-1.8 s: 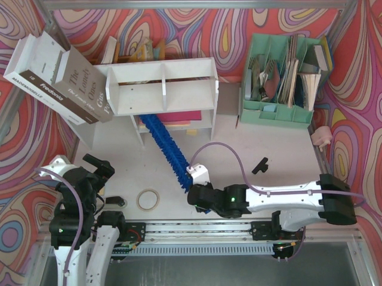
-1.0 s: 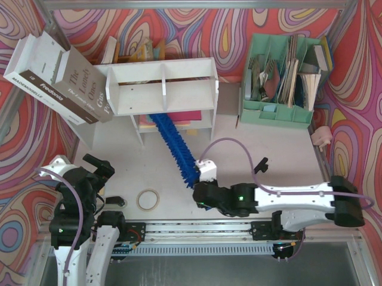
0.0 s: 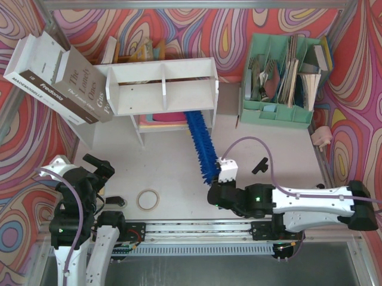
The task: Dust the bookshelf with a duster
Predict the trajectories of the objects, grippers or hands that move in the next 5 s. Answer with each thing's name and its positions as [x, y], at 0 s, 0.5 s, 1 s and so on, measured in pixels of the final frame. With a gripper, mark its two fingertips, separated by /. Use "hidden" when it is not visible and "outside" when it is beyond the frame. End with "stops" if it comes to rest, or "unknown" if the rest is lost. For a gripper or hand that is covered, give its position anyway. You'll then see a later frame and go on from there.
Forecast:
blue fluffy duster: [204, 145] [212, 149] [212, 146] [197, 145] [178, 148] [185, 146] [165, 149] [160, 153] [165, 163] [166, 159] [164, 149]
robot's right gripper: [210, 193]/[215, 191] [220, 197]/[225, 197] [213, 190]/[218, 189] [204, 194]/[209, 193] [183, 198]/[188, 196] [195, 192]/[200, 191] [168, 196]/[173, 194] [180, 200]/[185, 197] [175, 210]/[180, 207] [183, 211]/[189, 208] [174, 192]/[179, 190]

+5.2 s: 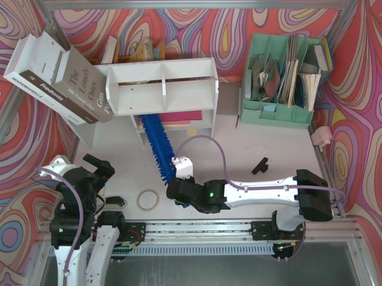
blue fluffy duster: [162, 147] [178, 148] [181, 147] [183, 146] [187, 145] [192, 145] [196, 145] [212, 147] [211, 146] [195, 145] [176, 148]
robot's right gripper: [173, 193]/[179, 191] [189, 193]/[195, 191] [178, 193]/[184, 190] [196, 192]/[201, 190] [188, 192]/[194, 190] [214, 190]/[219, 190] [199, 191]/[205, 190] [214, 193]/[219, 192] [213, 194]/[219, 194] [209, 193]/[215, 192] [185, 194]/[191, 192]

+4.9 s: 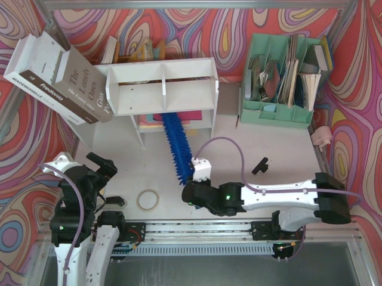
blue fluffy duster: [180, 147] [158, 155] [168, 152] [193, 149] [204, 150] [188, 160] [177, 173] [185, 177] [174, 167] [163, 160] [169, 157]
robot's right gripper: [187, 193]/[192, 192] [171, 202]/[176, 200] [175, 196]/[181, 193] [201, 194]/[207, 192] [210, 195]/[216, 193] [211, 204]/[216, 201] [209, 221]/[213, 217] [215, 220]/[219, 216] [195, 208]/[200, 206] [179, 205]/[184, 202] [188, 203]/[193, 200]

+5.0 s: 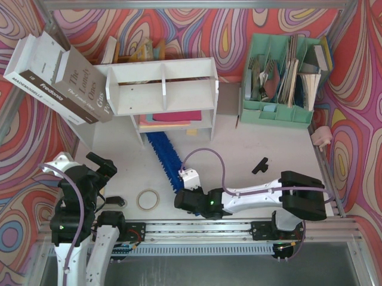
blue fluffy duster: [169, 157] [168, 157] [168, 160] [169, 163] [182, 161] [203, 159] [199, 158] [210, 157] [209, 155] [203, 155] [189, 157]
robot's right gripper: [187, 203]/[191, 200] [185, 201]/[190, 199] [188, 206]/[193, 203] [188, 210]/[193, 207] [195, 203]/[201, 201] [210, 203]/[215, 201] [209, 203]/[215, 202] [217, 204]/[222, 203] [215, 202]/[221, 201] [211, 201]/[217, 200] [191, 201]/[196, 199]

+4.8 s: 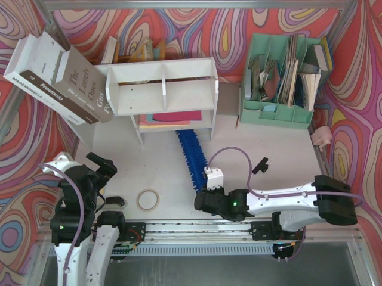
blue fluffy duster: [195, 157] [180, 158] [183, 157] [195, 156] [201, 155] [182, 157] [169, 160] [176, 158] [171, 162] [173, 161] [180, 159]
robot's left gripper: [93, 177]/[110, 161] [93, 177]/[110, 161] [95, 176]/[112, 161] [111, 168]/[129, 159] [113, 168]/[131, 159] [112, 168]/[131, 159] stops
robot's right gripper: [204, 201]/[209, 200] [185, 203]/[190, 201] [206, 200]/[211, 199] [204, 201]/[209, 200] [215, 201]/[221, 201] [194, 202]/[199, 201] [184, 206]/[189, 203] [193, 206]/[198, 203] [189, 211]/[194, 208] [197, 206]/[202, 204] [187, 202]/[192, 200]

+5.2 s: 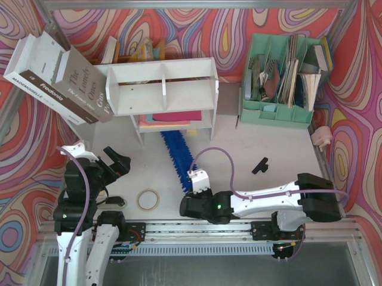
blue fluffy duster: [182, 159] [205, 157] [207, 156] [181, 161] [171, 165] [172, 169] [168, 179] [149, 180] [122, 171] [116, 157] [116, 153]
robot's left gripper: [110, 168]/[128, 158] [110, 168]/[128, 158] [110, 168]/[128, 158] [109, 168]/[128, 158] [109, 168]/[128, 158] [109, 168]/[128, 158] [101, 170]/[120, 159] [95, 175]/[113, 161] [86, 180]/[103, 164] stops
robot's right gripper: [196, 202]/[201, 200] [216, 201]/[222, 200] [213, 203]/[218, 202] [192, 204]/[197, 202] [199, 205]/[204, 203] [198, 212]/[203, 209] [204, 221]/[209, 217] [185, 222]/[189, 217] [158, 209]/[162, 205] [150, 199]/[154, 195] [147, 194]/[151, 191]

